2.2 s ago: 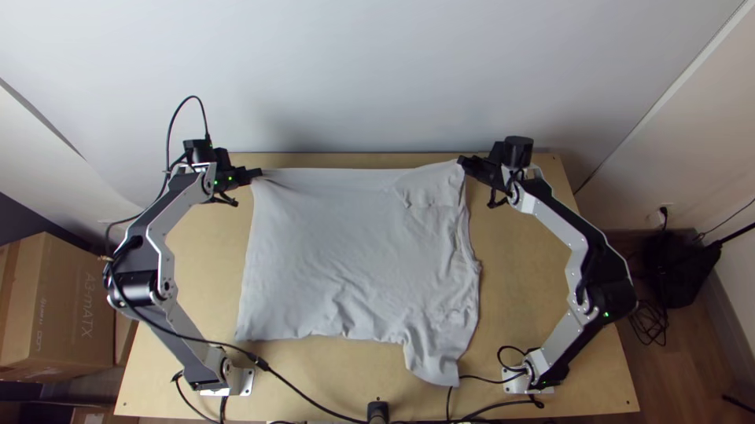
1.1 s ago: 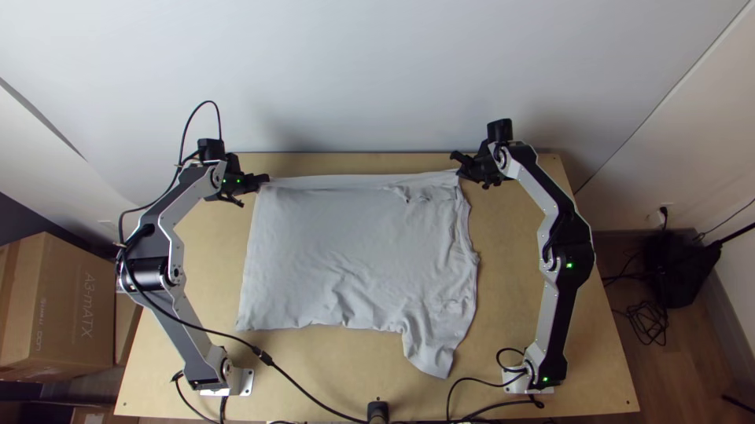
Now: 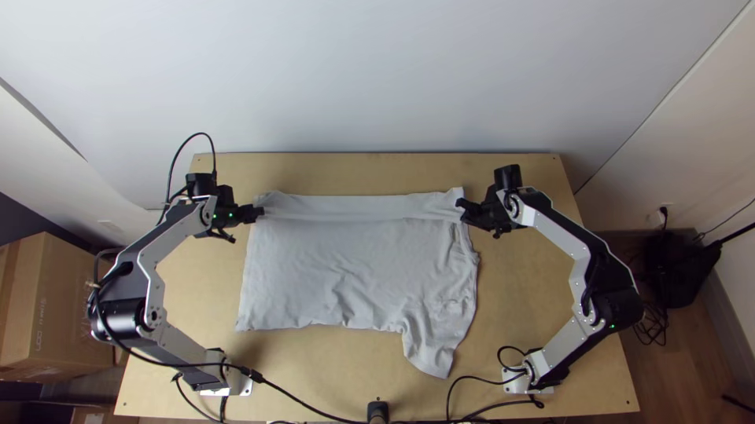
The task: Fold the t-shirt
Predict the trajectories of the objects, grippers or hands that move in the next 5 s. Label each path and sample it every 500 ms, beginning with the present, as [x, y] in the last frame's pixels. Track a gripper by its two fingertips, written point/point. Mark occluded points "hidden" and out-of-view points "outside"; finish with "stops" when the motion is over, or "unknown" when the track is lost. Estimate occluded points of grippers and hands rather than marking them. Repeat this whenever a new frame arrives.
light grey t-shirt: [362, 267] [362, 267] [362, 267] [362, 267] [362, 267] [362, 267] [362, 267] [362, 267] [362, 264] [363, 256] [361, 241]
robot's left gripper: [241, 215]/[267, 212] [216, 208]/[247, 207] [207, 216]/[240, 217] [203, 220]/[238, 222] [213, 278]/[236, 304] [221, 298]/[240, 324] [224, 315]/[246, 336] [232, 322]/[252, 341] [223, 320]/[244, 338] [232, 299]/[232, 299] [233, 260]/[233, 260]
robot's right gripper: [452, 212]/[476, 224] [472, 232]/[499, 248] [461, 322]/[494, 332] [442, 334]/[474, 339] [436, 326]/[467, 330] [437, 325]/[468, 329] [437, 325]/[468, 328] [437, 324]/[467, 328] [459, 307]/[489, 315] [457, 291]/[488, 297] [453, 252]/[484, 257]

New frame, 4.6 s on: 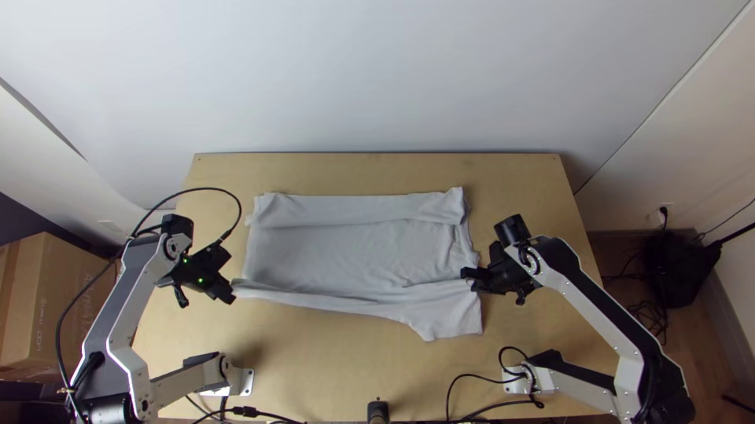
light grey t-shirt: [363, 254] [360, 238] [359, 230] [359, 226] [360, 224] [360, 224] [360, 224] [360, 224] [354, 224] [284, 228] [264, 224]
robot's left gripper: [232, 292]/[232, 292] [233, 251]/[233, 251] [239, 218]/[239, 218] [248, 207]/[248, 207] [242, 201]/[265, 210] [221, 187]/[244, 188] [221, 216]/[238, 209] [248, 220]/[261, 213] [272, 224]/[288, 218] [177, 228]/[203, 224] [171, 195]/[208, 208]
robot's right gripper: [456, 286]/[487, 292] [453, 247]/[483, 252] [447, 221]/[476, 226] [440, 195]/[467, 202] [441, 185]/[468, 192] [461, 161]/[488, 171] [461, 149]/[471, 174] [458, 152]/[468, 178] [460, 150]/[470, 175] [464, 165]/[481, 184] [482, 183]/[509, 197]

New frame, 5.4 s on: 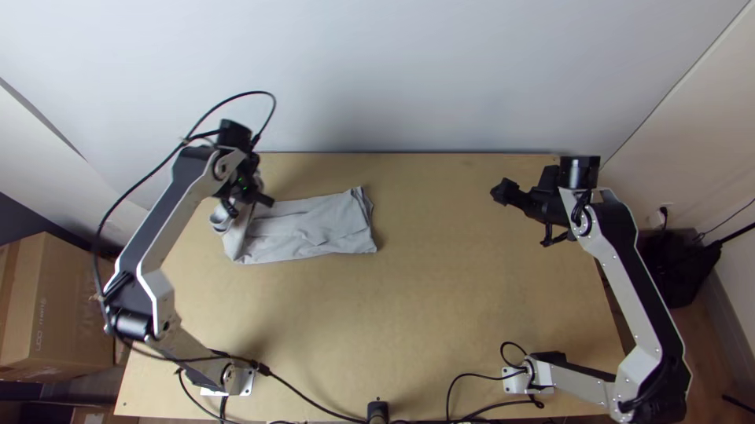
light grey t-shirt: [294, 223] [310, 224] [317, 224] [317, 224] [317, 224] [317, 224] [317, 224] [319, 225] [319, 225] [319, 225] [343, 219]
robot's left gripper: [229, 186]/[262, 202] [291, 190]/[319, 208] [338, 192]/[364, 211] [324, 160]/[357, 177] [216, 135]/[260, 144] [149, 166]/[192, 164] [128, 168]/[171, 165] [128, 167]/[171, 164] [129, 167]/[172, 164] [120, 160]/[164, 158] [121, 157]/[165, 155]
robot's right gripper: [490, 188]/[518, 202] [496, 203]/[525, 217] [482, 229]/[511, 241] [428, 225]/[457, 229] [343, 214]/[370, 223] [322, 224]/[350, 231] [313, 237]/[341, 242] [339, 242]/[367, 245] [362, 226]/[388, 231] [347, 215]/[371, 221] [365, 209]/[388, 217]

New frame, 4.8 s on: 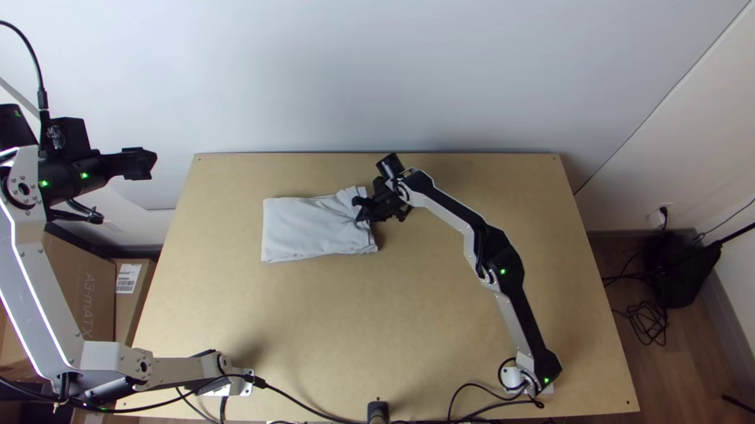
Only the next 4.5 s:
light grey t-shirt: [319, 225] [400, 209] [487, 199] [517, 201] stops
robot's left gripper: [119, 158]/[163, 156] [128, 156]/[171, 154] [137, 154]/[180, 154] [141, 155]/[182, 152] [39, 137]/[95, 122] [59, 198]/[118, 184] [107, 240]/[159, 228] [159, 247]/[205, 242] [196, 252]/[236, 252] unknown
robot's right gripper: [346, 215]/[370, 221] [430, 189]/[448, 204] [537, 191]/[548, 215] [610, 178]/[625, 204] outside [742, 138]/outside [623, 200]/[682, 212] [549, 241]/[590, 246] [535, 252]/[570, 259] unknown

